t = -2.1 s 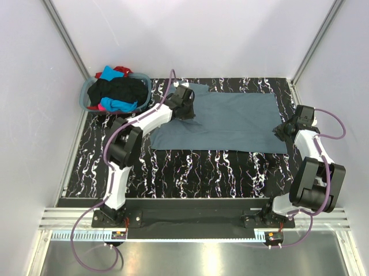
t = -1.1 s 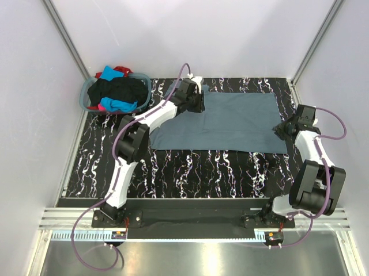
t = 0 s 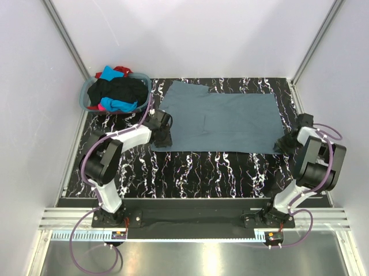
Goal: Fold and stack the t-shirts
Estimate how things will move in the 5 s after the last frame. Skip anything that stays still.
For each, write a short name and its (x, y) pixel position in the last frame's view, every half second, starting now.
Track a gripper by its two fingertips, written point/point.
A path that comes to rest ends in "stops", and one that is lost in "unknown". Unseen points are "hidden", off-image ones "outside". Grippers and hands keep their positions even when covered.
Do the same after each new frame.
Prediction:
blue-gray t-shirt: (220, 121) (220, 126) (220, 128) (221, 128) (223, 135) stops
robot's left gripper: (166, 146)/(170, 145) (161, 155)/(166, 154) (169, 140)/(169, 140) (169, 151)/(169, 151) (168, 161)/(170, 161) (162, 89)/(171, 86) (166, 95)/(176, 94) (165, 96)/(174, 93) (173, 97)/(178, 94) (180, 96)/(180, 96) (181, 88)/(181, 88)
robot's right gripper: (275, 149)/(275, 151) (283, 158)/(284, 159) (276, 143)/(276, 143) (268, 150)/(268, 150) (281, 157)/(281, 157) (287, 116)/(288, 118) (280, 100)/(282, 106) (275, 99)/(277, 105) (275, 97)/(277, 103) (273, 100)/(275, 104) (274, 104)/(274, 104)

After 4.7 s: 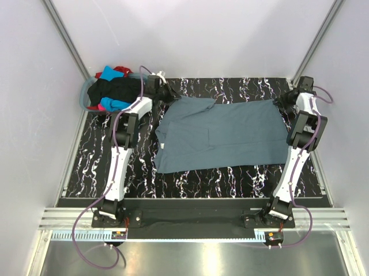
blue-gray t-shirt: (223, 135) (223, 133) (223, 133) (223, 133) (223, 133) (223, 135) (224, 139) (225, 140) (225, 137) (225, 142) (225, 145)
robot's left gripper: (181, 97)/(181, 97) (182, 84)/(182, 84) (182, 85)/(182, 85) (182, 87)/(182, 87) (181, 90)/(181, 90) (174, 90)/(174, 90) (168, 115)/(168, 115) (166, 115)/(166, 115) (166, 102)/(166, 102) (163, 124)/(163, 124) (163, 133)/(163, 133)
robot's right gripper: (274, 103)/(274, 104) (274, 102)/(274, 103) (275, 99)/(276, 102) (273, 99)/(275, 101) (276, 101)/(276, 101) (278, 104)/(278, 104) (285, 116)/(285, 116) (289, 112)/(289, 112) (292, 99)/(292, 99) (291, 116)/(291, 116) (291, 123)/(291, 123)

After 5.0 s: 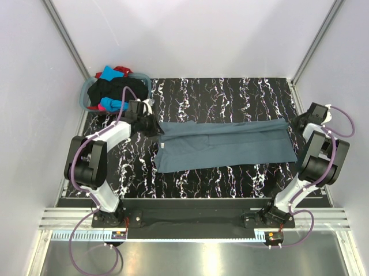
robot's left gripper: (164, 133)/(164, 133) (157, 136)/(164, 134) (166, 130)/(174, 128) (175, 145)/(181, 145) (166, 141)/(175, 141) (169, 140)/(179, 141) (179, 139)/(179, 139) (177, 138)/(182, 140) (179, 141)/(179, 141) (183, 137)/(183, 137) (183, 154)/(183, 154)
robot's right gripper: (291, 123)/(291, 123) (291, 126)/(292, 128) (279, 122)/(280, 124) (276, 126)/(277, 128) (277, 138)/(278, 140) (281, 130)/(281, 132) stops

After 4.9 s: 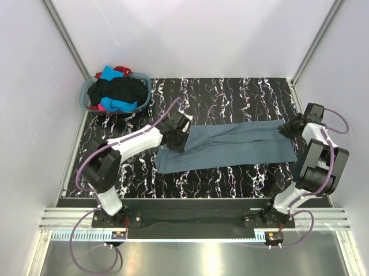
robot's left gripper: (183, 152)/(183, 152) (183, 158)/(183, 158) (185, 153)/(185, 153) (178, 152)/(186, 154) (158, 159)/(168, 157) (167, 158)/(175, 156) (170, 160)/(177, 158) (175, 160)/(175, 160) (176, 161)/(176, 161) (173, 168)/(173, 168) (174, 168)/(174, 168)
robot's right gripper: (278, 129)/(279, 131) (276, 135)/(277, 136) (276, 136)/(276, 138) (268, 128)/(270, 129) (221, 124)/(226, 126) (204, 132)/(208, 133) (205, 137)/(208, 138) (205, 140)/(208, 141) (205, 136)/(209, 137) (205, 137)/(208, 138) (203, 140)/(207, 141)

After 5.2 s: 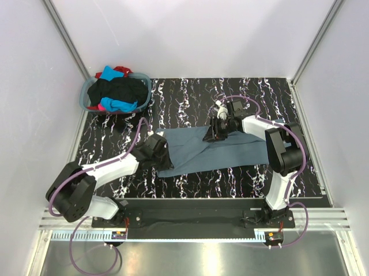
robot's left gripper: (173, 167)/(173, 167) (174, 165)/(174, 165) (173, 161)/(173, 161) (173, 167)/(173, 167) (173, 170)/(174, 170) (171, 158)/(176, 158) (164, 144)/(168, 143) (164, 129)/(169, 127) (158, 134)/(162, 133) (162, 115)/(168, 113) (179, 139)/(185, 138)
robot's right gripper: (203, 141)/(207, 142) (204, 143)/(207, 144) (208, 138)/(208, 138) (213, 147)/(213, 147) (214, 148)/(214, 148) (213, 138)/(215, 138) (210, 148)/(212, 149) (210, 145)/(212, 145) (231, 129)/(232, 130) (263, 130)/(265, 132) (285, 131)/(287, 133)

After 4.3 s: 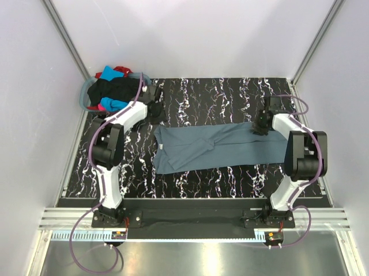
robot's left gripper: (160, 123)/(165, 122) (176, 124)/(182, 123) (176, 152)/(181, 150) (175, 154)/(181, 152) (175, 154)/(181, 152) (175, 154)/(181, 152) (175, 154)/(181, 152) (175, 154)/(181, 152) (175, 154)/(181, 152) (174, 153)/(180, 152) (172, 152)/(179, 150)
robot's right gripper: (252, 132)/(253, 133) (279, 130)/(280, 131) (286, 137)/(288, 139) (285, 135)/(287, 138) (284, 135)/(286, 137) (283, 136)/(285, 140) (286, 135)/(289, 139) (284, 135)/(287, 140) (284, 140)/(284, 140) (288, 138)/(288, 138) (286, 138)/(287, 139)

